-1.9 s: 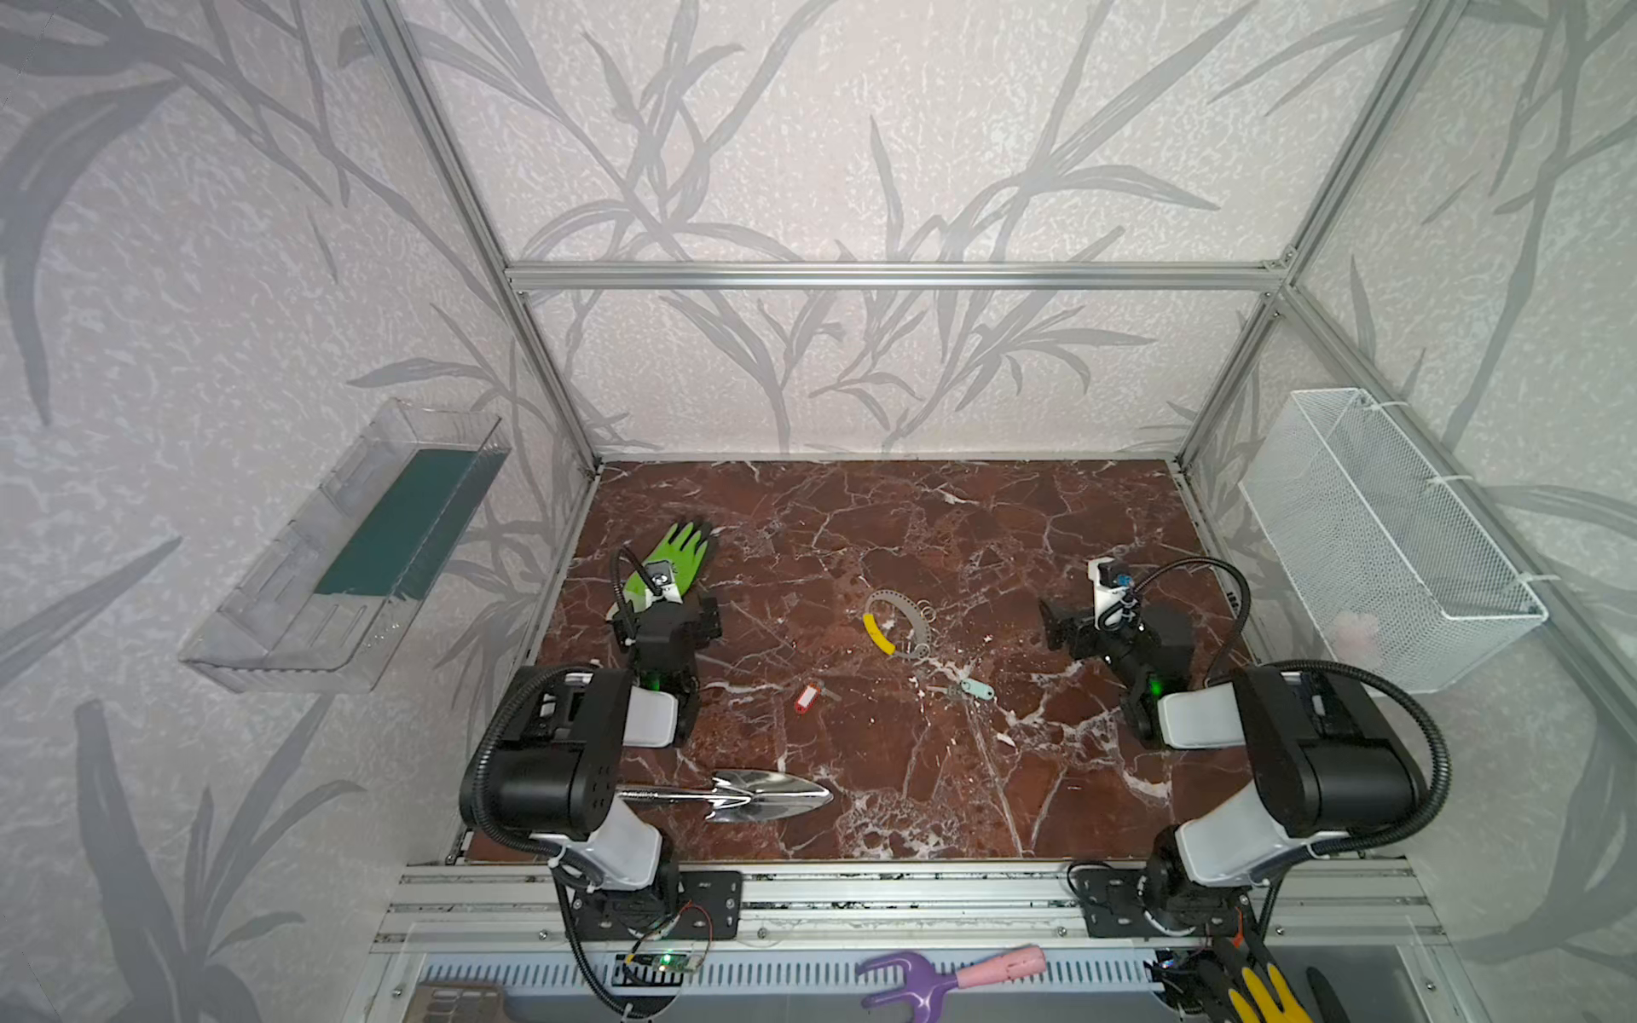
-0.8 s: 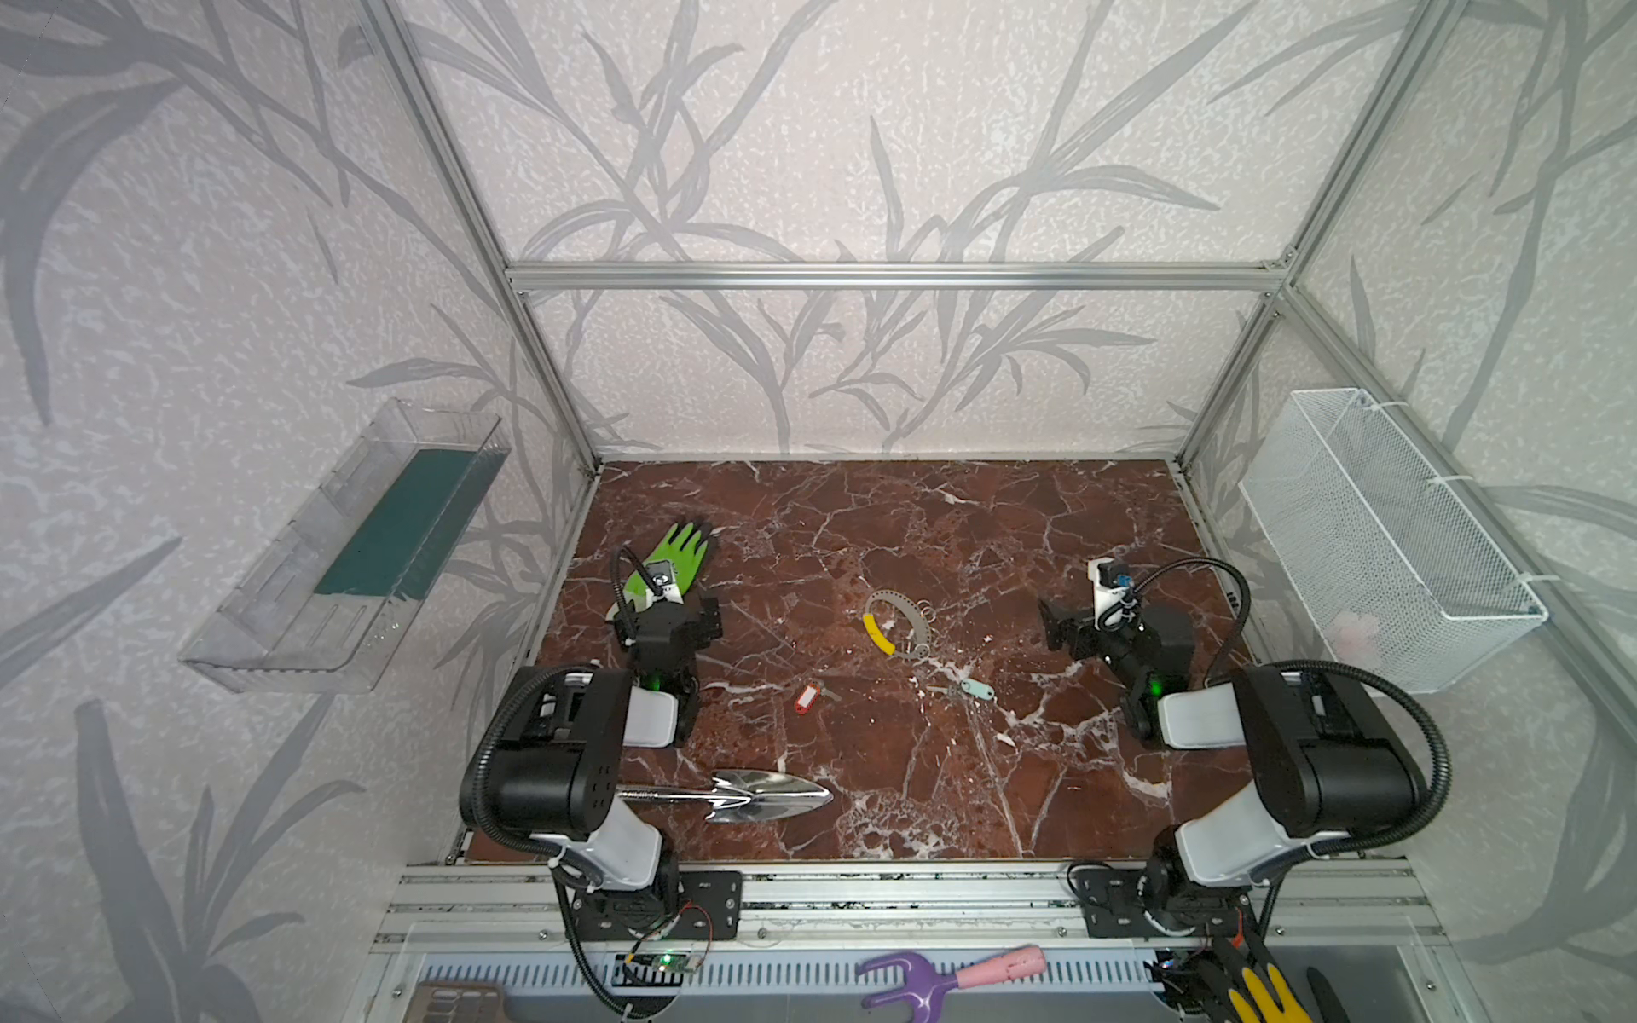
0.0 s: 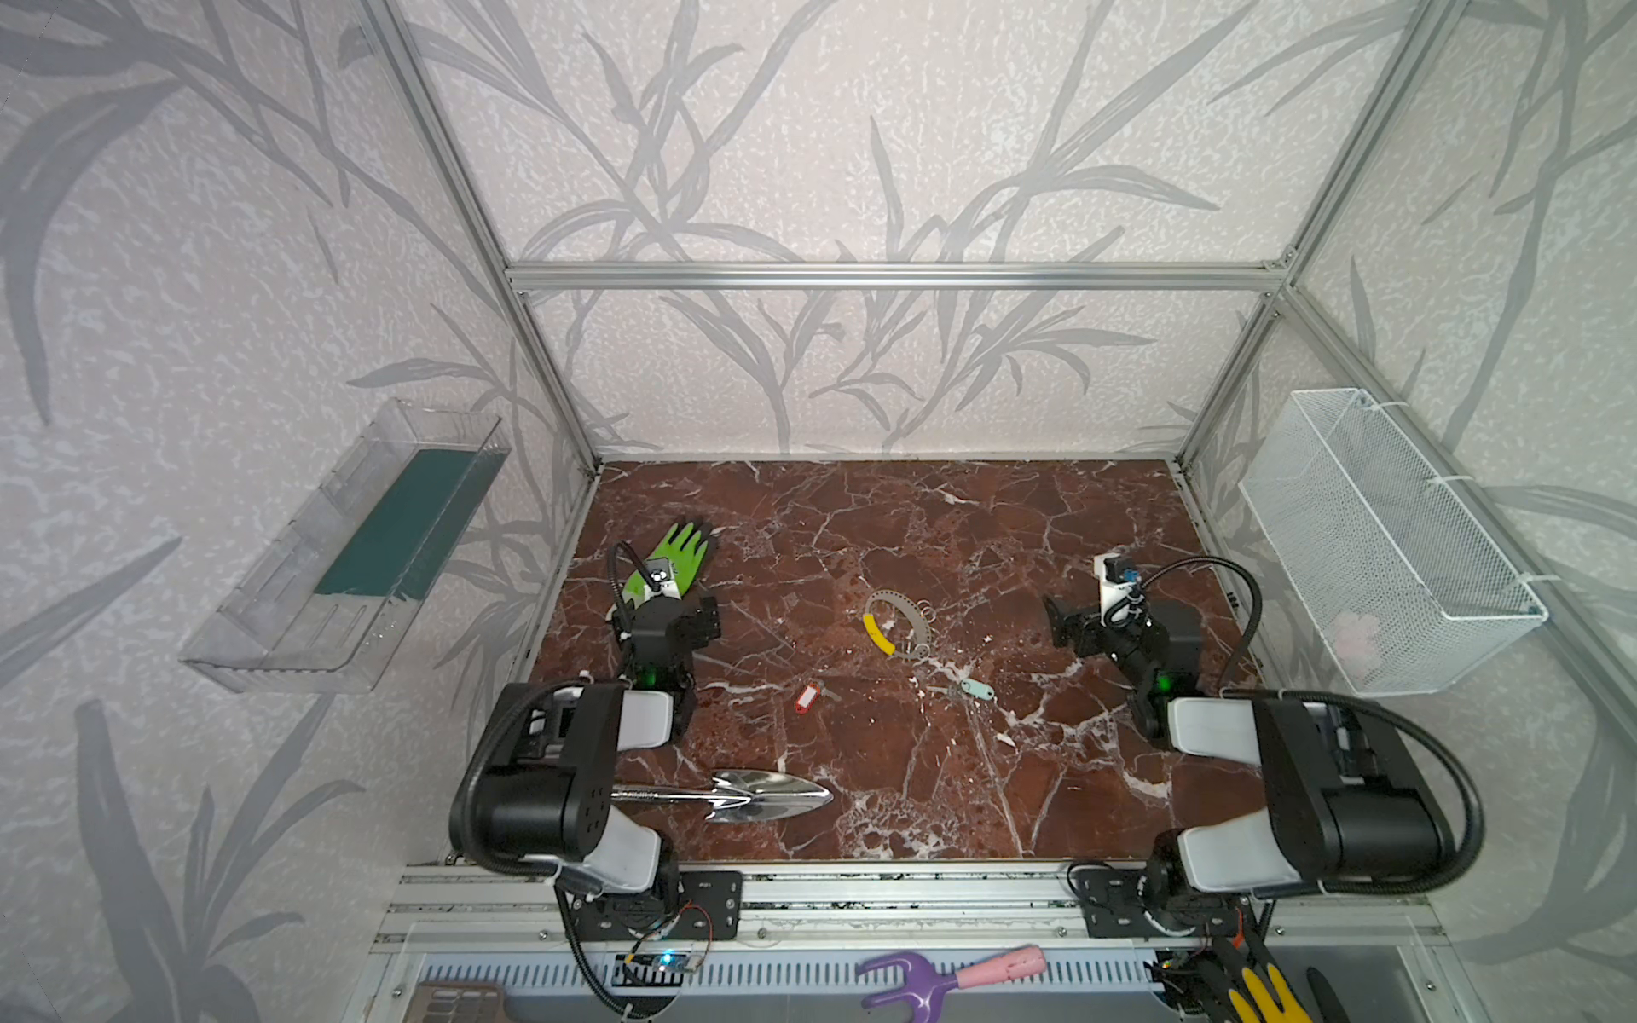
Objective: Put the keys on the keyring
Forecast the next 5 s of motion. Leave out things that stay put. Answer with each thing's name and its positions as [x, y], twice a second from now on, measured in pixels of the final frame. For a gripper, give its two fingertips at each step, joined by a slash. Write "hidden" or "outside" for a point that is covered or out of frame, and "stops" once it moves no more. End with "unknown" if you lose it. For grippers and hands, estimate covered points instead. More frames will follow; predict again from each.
left gripper: [627, 598]/[711, 598] [675, 550]/[737, 552] [770, 593]/[813, 606] [794, 596]/[829, 614] [813, 585]/[844, 603] [825, 580]/[853, 598] [830, 579]/[857, 597] [835, 578]/[860, 596] [839, 581]/[863, 597] [847, 587]/[864, 599] [857, 589]/[870, 599]
right gripper: [1046, 601]/[1110, 588] [1000, 586]/[1044, 568] [967, 665]/[990, 639] [954, 670]/[974, 648] [932, 659]/[949, 639] [923, 654]/[938, 637] [920, 653]/[932, 639] [915, 652]/[923, 641] [910, 643]/[914, 636] [907, 622]/[910, 616] [907, 601]/[910, 594]

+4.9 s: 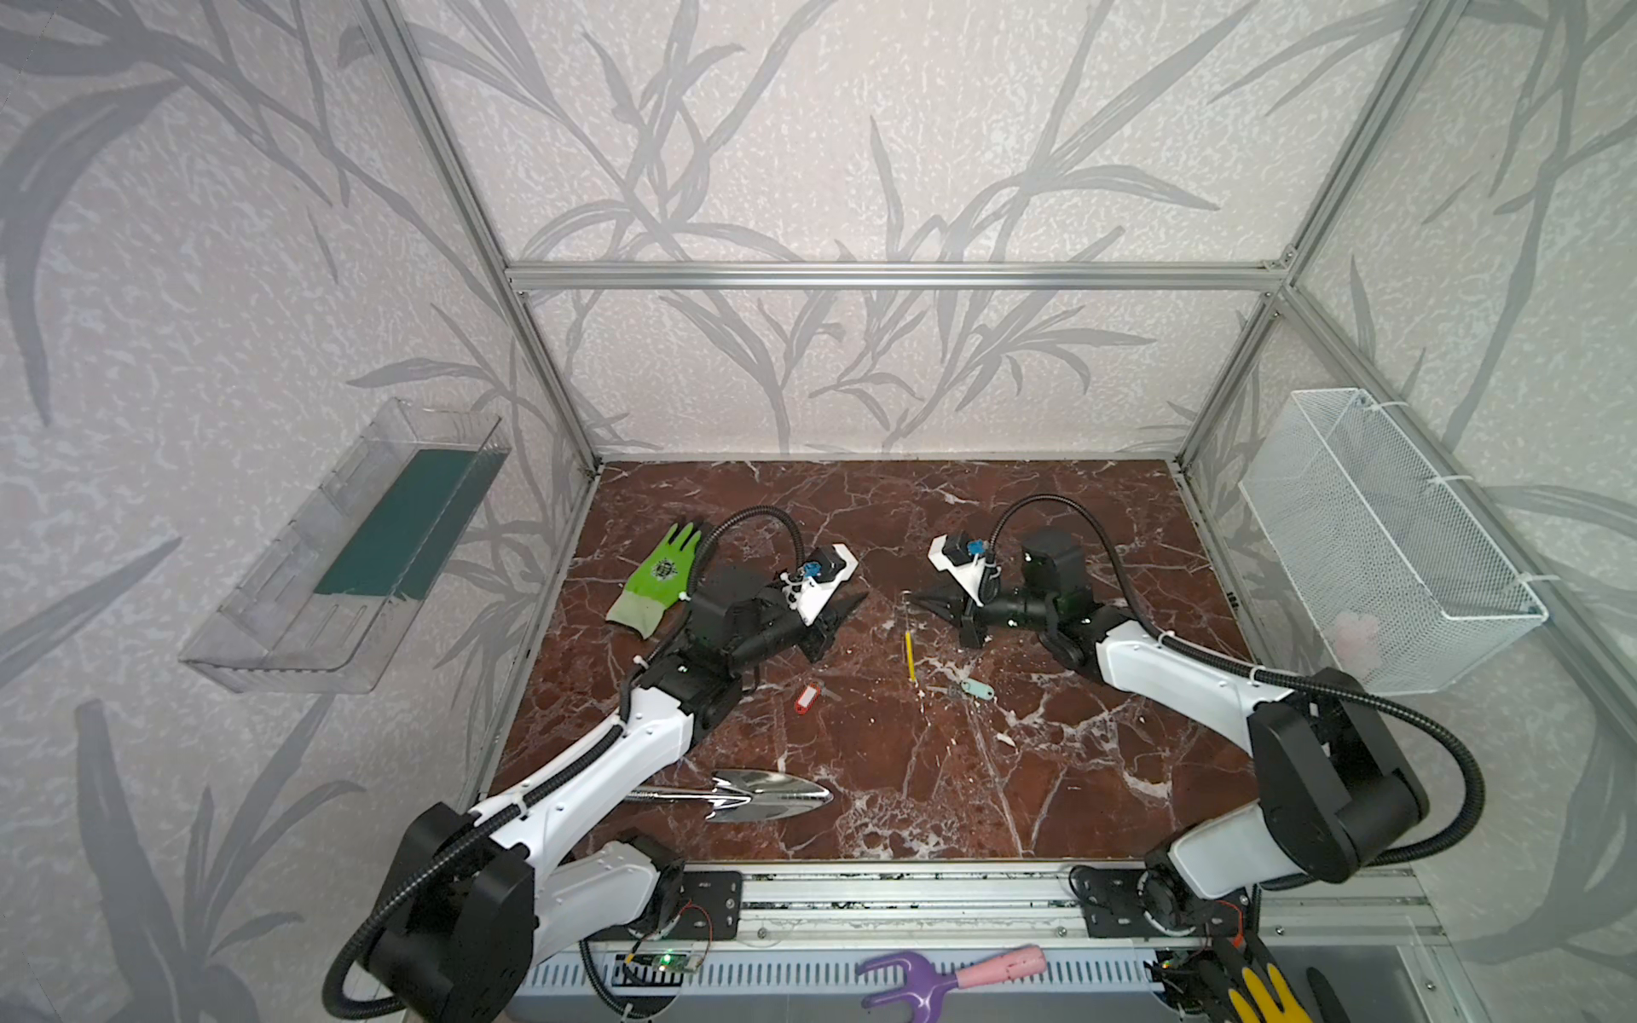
left gripper: [854, 588]/[867, 598] [870, 590]/[881, 601] [884, 590]/[894, 602] [893, 585]/[900, 596] [901, 580]/[906, 590] [910, 577]/[912, 588] [918, 587]/[918, 597] [923, 594]/[923, 603] [926, 596]/[926, 604] [926, 594]/[926, 602] [911, 586]/[913, 594]

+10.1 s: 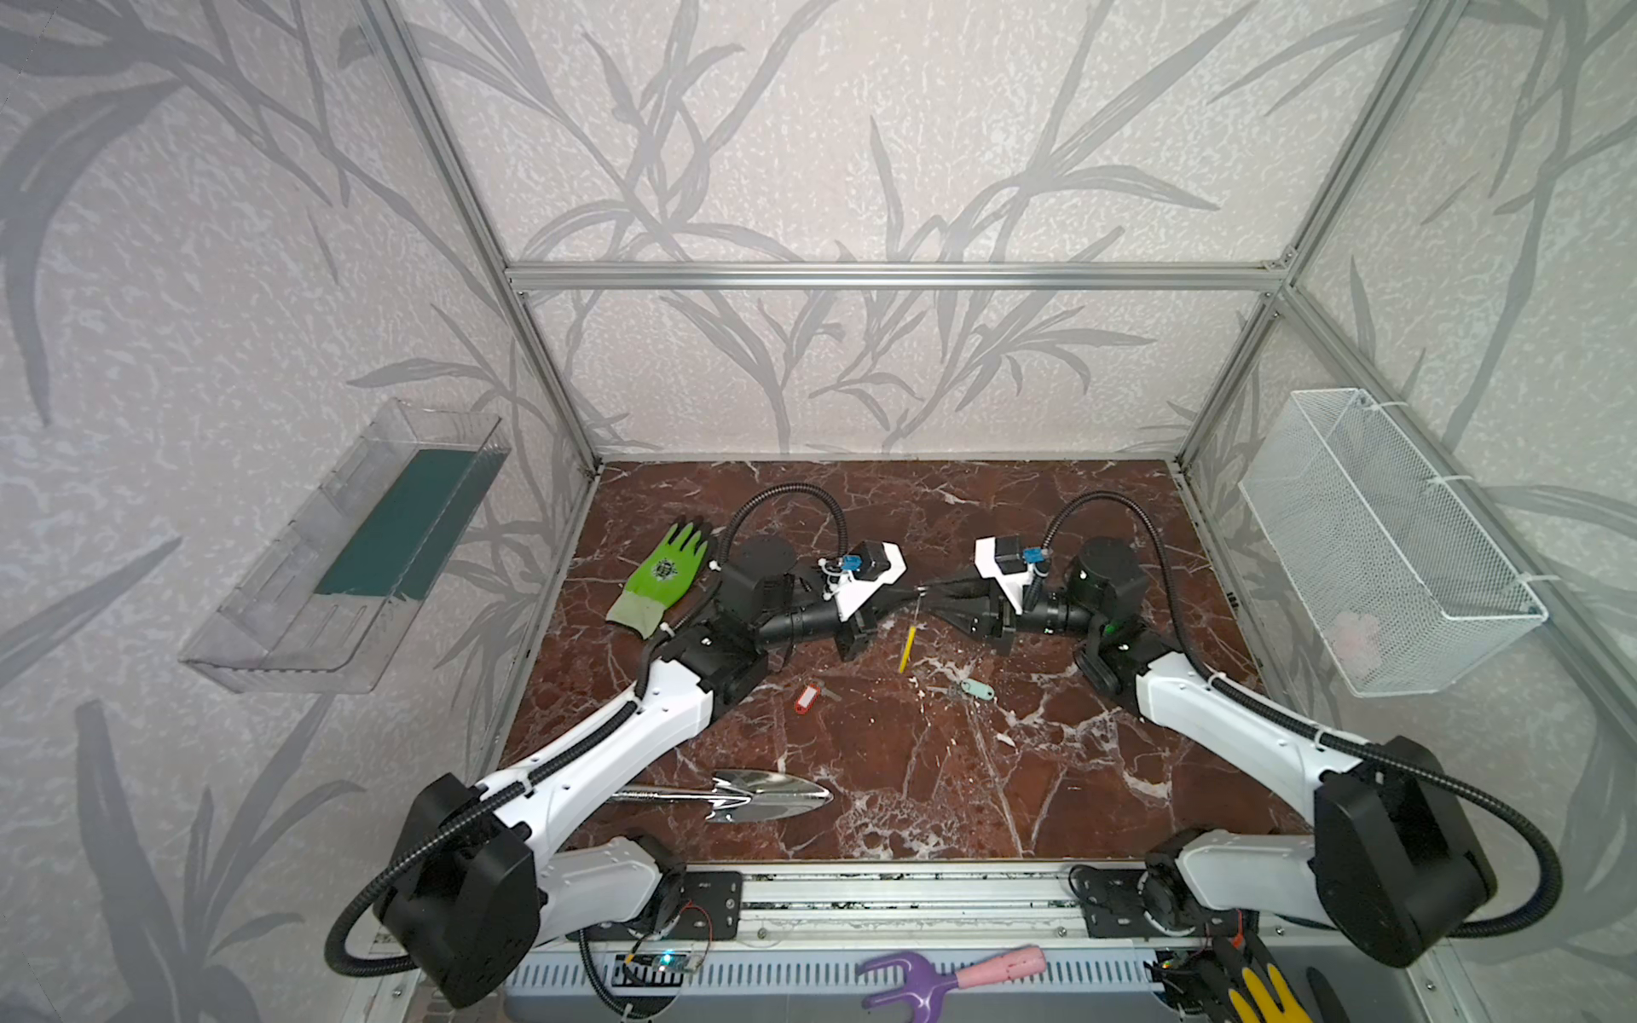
large keyring with yellow grip: [913, 632] [864, 609] [880, 620] stops
left gripper: [918, 586]/[918, 591] [875, 570]/[877, 575] [873, 584]/[875, 589] stops
right gripper: [923, 606]/[926, 586] [957, 644]/[969, 629] [970, 681]/[976, 665] [967, 690]/[972, 675] [962, 692]/[967, 678] [958, 688]/[962, 678] [951, 679]/[954, 672] [950, 687]/[952, 679] [948, 691]/[951, 683] [949, 694]/[952, 687] [957, 701]/[962, 696]

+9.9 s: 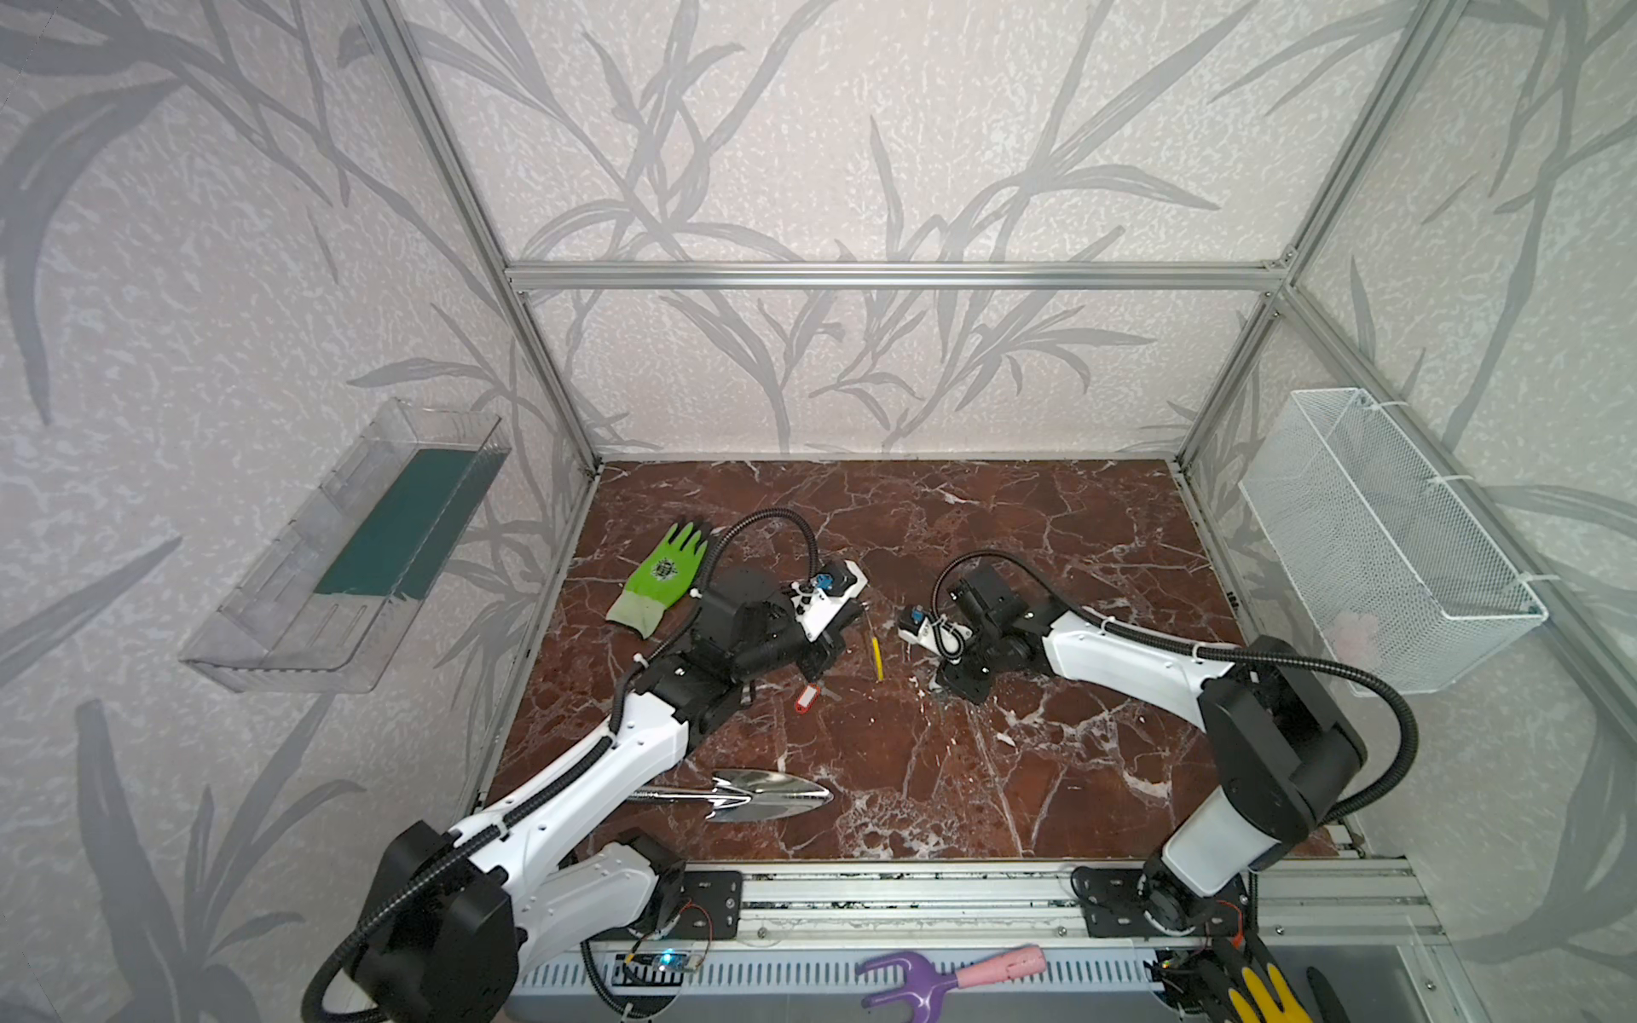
right gripper: [936, 685]/[941, 680] [933, 692]/[938, 687] [930, 695]/[935, 690] [928, 692]/[933, 687] [927, 691]/[932, 685] [930, 691]/[936, 685] [934, 692]/[939, 687] [937, 690]/[942, 684] [943, 672]/[947, 667] [949, 654]/[952, 649] [954, 644]/[957, 639]

